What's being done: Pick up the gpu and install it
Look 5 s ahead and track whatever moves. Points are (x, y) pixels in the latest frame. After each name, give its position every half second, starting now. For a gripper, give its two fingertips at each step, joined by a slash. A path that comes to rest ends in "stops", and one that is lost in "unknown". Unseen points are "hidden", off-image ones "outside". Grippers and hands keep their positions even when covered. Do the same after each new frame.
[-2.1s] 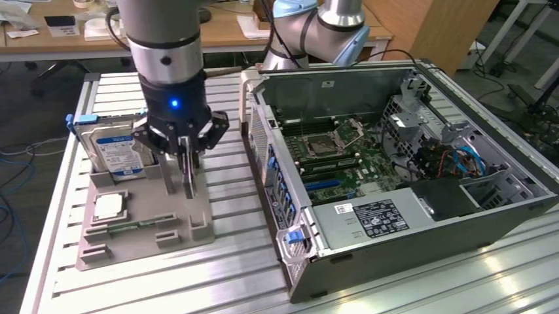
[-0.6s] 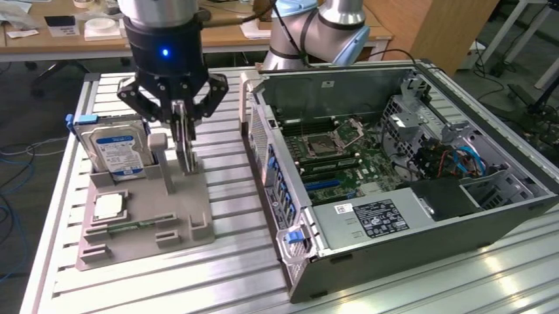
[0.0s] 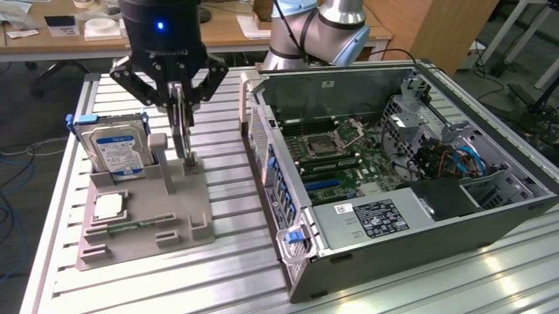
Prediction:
graphics card: (179, 119) (178, 109) (176, 100) (175, 91) (184, 90) (193, 90) (201, 89) (210, 88) (221, 88) (232, 87) (241, 86)
black two-finger gripper: (172, 128)/(190, 126) (170, 120)/(189, 118) (168, 112)/(187, 110) (167, 103)/(185, 101) (176, 102)/(193, 101) (184, 102)/(202, 100) (193, 101)/(210, 99) (202, 101)/(219, 99) (212, 100)/(228, 98) (222, 99)/(238, 97) (231, 98)/(247, 96)

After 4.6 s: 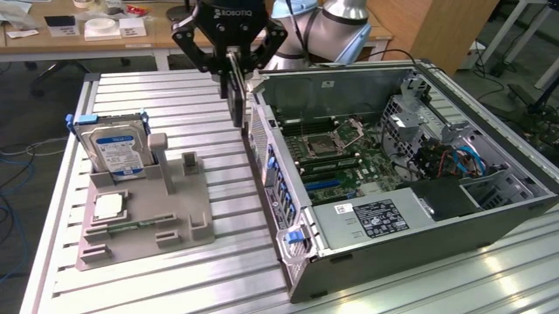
graphics card: (234, 86) (243, 86) (252, 85) (262, 85) (272, 85) (282, 84) (291, 83) (301, 82) (313, 81) (324, 81) (335, 80)
black two-finger gripper: (224, 99)/(240, 97) (232, 98)/(248, 96) (241, 97)/(257, 96) (250, 97)/(266, 95) (260, 96)/(276, 94) (269, 95)/(284, 94) (277, 95)/(293, 93) (287, 94)/(302, 92) (297, 93)/(313, 92) (308, 93)/(323, 91) (319, 92)/(334, 90)

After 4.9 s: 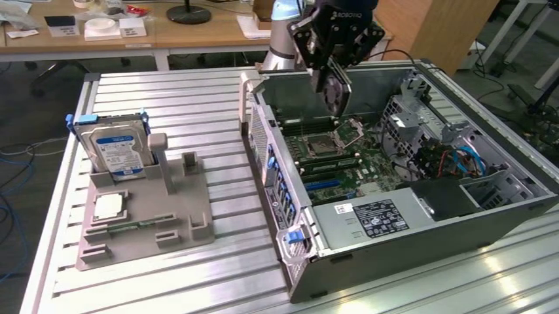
graphics card: (333, 80) (344, 79) (356, 78) (367, 77) (377, 77) (387, 76) (393, 76) stops
black two-finger gripper: (317, 92)/(332, 91) (329, 91)/(343, 90) (342, 90)/(355, 88) (352, 89)/(366, 88) (362, 89)/(376, 87) (373, 88)/(386, 86) (379, 87)/(392, 86) stops

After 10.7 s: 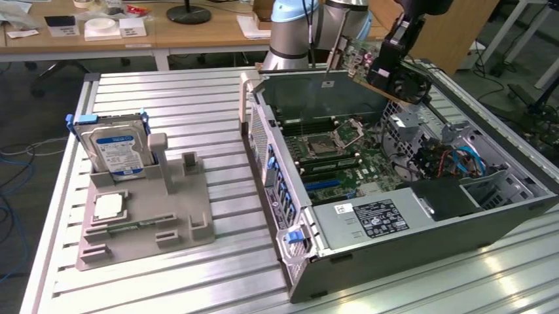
black two-finger gripper: (376, 87)/(384, 81) (376, 88)/(384, 81) (377, 88)/(384, 81) (378, 89)/(384, 82) (379, 89)/(384, 82) (380, 90)/(384, 82) (381, 90)/(385, 82) (383, 90)/(385, 83) (384, 91)/(386, 83) stops

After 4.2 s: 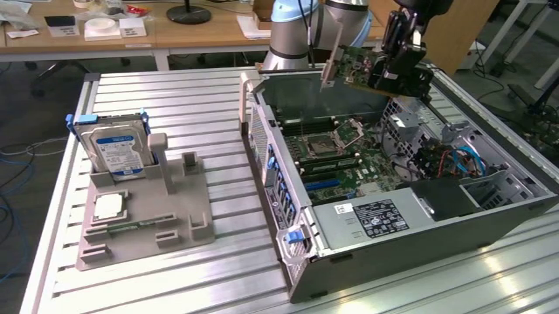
graphics card: (381, 72) (382, 73) (382, 73) (382, 73) (382, 73) (381, 73) (381, 74) (380, 75) (380, 77) (378, 81) (376, 86)
black two-finger gripper: (384, 91)/(386, 83) (386, 91)/(387, 83) (388, 92)/(388, 84) (388, 91)/(388, 83) (388, 90)/(387, 82) (388, 90)/(386, 82) (389, 90)/(386, 83) (389, 92)/(385, 84) (388, 93)/(385, 85) (386, 96)/(383, 88) (384, 101)/(381, 93)

